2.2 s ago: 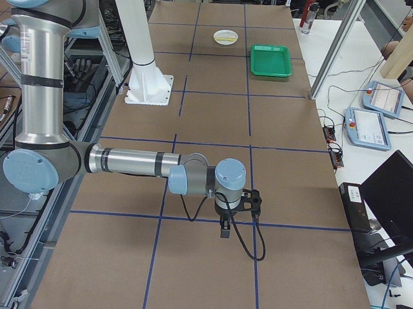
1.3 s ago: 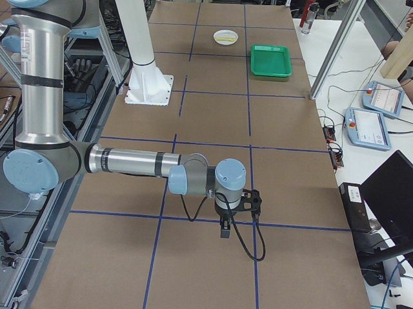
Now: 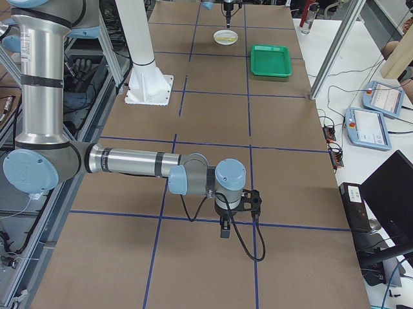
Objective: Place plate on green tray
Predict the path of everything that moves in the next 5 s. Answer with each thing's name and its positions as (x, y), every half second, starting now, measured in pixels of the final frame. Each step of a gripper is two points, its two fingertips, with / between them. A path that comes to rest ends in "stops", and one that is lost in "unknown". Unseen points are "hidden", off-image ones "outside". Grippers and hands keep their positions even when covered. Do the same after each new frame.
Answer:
white plate with yellow utensil: (226, 37) (226, 37) (226, 37) (224, 38) (225, 35) (231, 31) (250, 41) (261, 50) (266, 55) (270, 60) (270, 60)
right gripper: (228, 28)/(228, 25) (226, 31)/(226, 29) (226, 33)/(226, 31) (224, 31)/(224, 29) (225, 28)/(225, 27) (230, 26)/(230, 25) (247, 35)/(247, 34) (257, 42)/(257, 41) (261, 46)/(259, 45) (265, 49)/(262, 48) (264, 42)/(259, 40)

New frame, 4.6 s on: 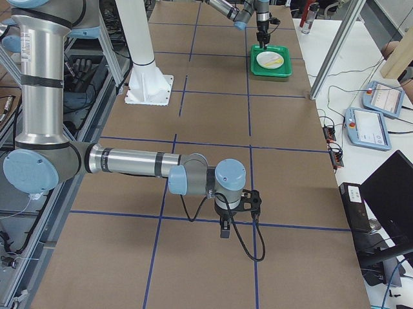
right gripper: (265, 49)/(261, 48) (263, 39)/(259, 37) (259, 24)/(257, 22) outside outside outside outside outside outside outside outside

